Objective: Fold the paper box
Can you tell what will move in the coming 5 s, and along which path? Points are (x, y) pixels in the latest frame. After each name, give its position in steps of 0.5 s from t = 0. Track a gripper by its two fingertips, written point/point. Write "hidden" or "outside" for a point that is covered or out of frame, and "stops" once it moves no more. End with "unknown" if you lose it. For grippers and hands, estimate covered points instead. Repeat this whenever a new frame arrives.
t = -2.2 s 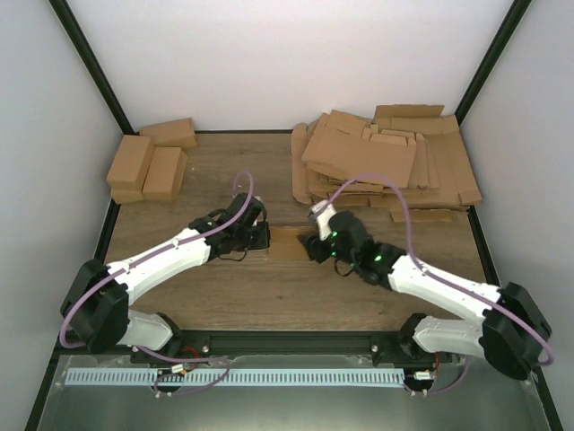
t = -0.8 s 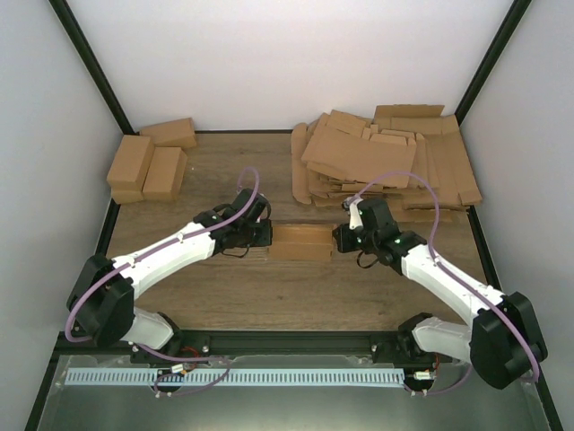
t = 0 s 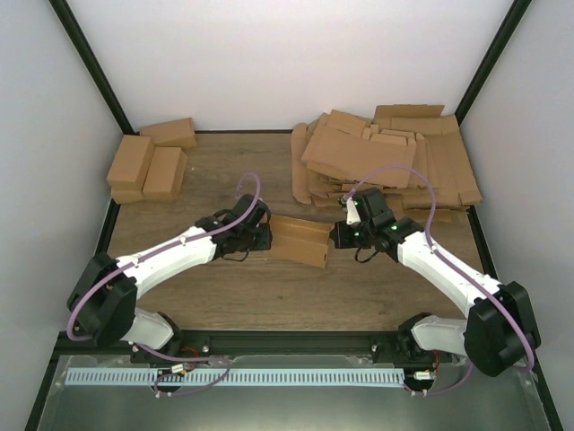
robot's right gripper: (332, 234)/(332, 234) (331, 237)/(332, 237) (331, 237)/(332, 237) (329, 240)/(331, 240) (328, 240)/(328, 240) (327, 242)/(327, 242) (325, 243)/(325, 243) (324, 243)/(325, 243) (327, 244)/(327, 244) (330, 246)/(330, 246) (328, 250)/(331, 250)

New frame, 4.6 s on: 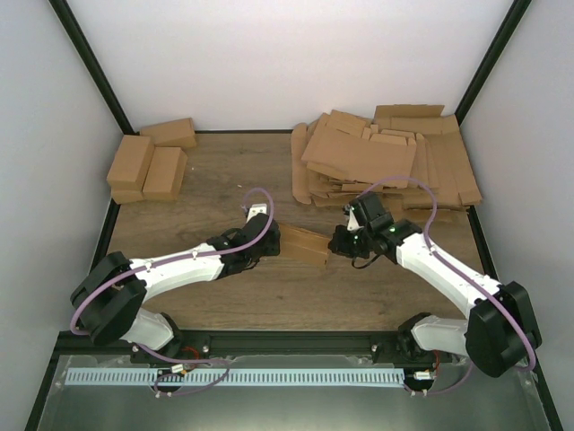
brown cardboard box: (300, 244) (299, 245) (299, 245) (299, 245) (299, 245) (299, 245) (300, 245) (300, 245) (294, 255) (289, 265) (289, 265)
robot's left gripper: (265, 236)/(279, 236) (262, 238)/(280, 238) (252, 223)/(268, 220) (262, 219)/(270, 218) (265, 226)/(271, 225) (266, 236)/(270, 235) (256, 233)/(267, 231) (262, 237)/(269, 236) (256, 246)/(264, 245) (242, 252)/(262, 247) (241, 257)/(259, 249)
robot's right gripper: (330, 246)/(330, 246) (328, 251)/(335, 252) (324, 242)/(341, 243) (329, 233)/(338, 234) (331, 239)/(336, 239) (332, 251)/(336, 251) (330, 243)/(340, 244) (330, 247)/(337, 248) (316, 266)/(324, 266) (313, 277)/(329, 279) (319, 272)/(325, 275)

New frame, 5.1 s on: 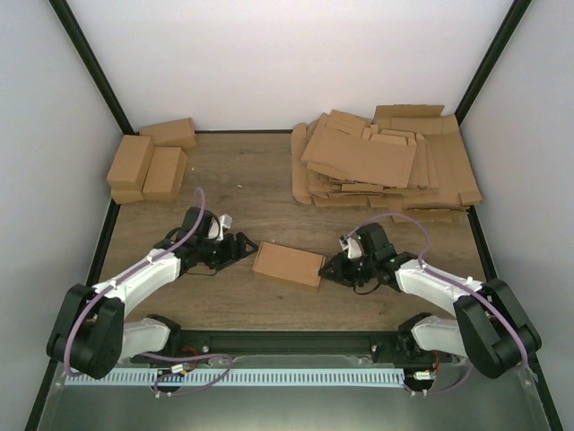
brown cardboard box: (289, 265) (292, 264) (293, 258) (264, 230) (187, 173) (159, 161) stops
robot's left gripper: (240, 257)/(258, 248) (250, 267)/(266, 256) (262, 263)/(271, 256) (241, 235)/(249, 228) (164, 194)/(163, 180) (155, 187)/(151, 173) (158, 184)/(154, 170) (158, 185)/(149, 160) (152, 198)/(143, 168) (158, 191)/(166, 161) (205, 209)/(228, 202)
robot's right gripper: (320, 273)/(325, 275) (325, 274)/(326, 275) (325, 274)/(327, 275) (324, 247)/(338, 251) (323, 239)/(337, 242) (322, 237)/(336, 239) (322, 237)/(336, 239) (321, 238)/(335, 240) (321, 237)/(336, 239) (319, 223)/(343, 221) (337, 223)/(365, 217)

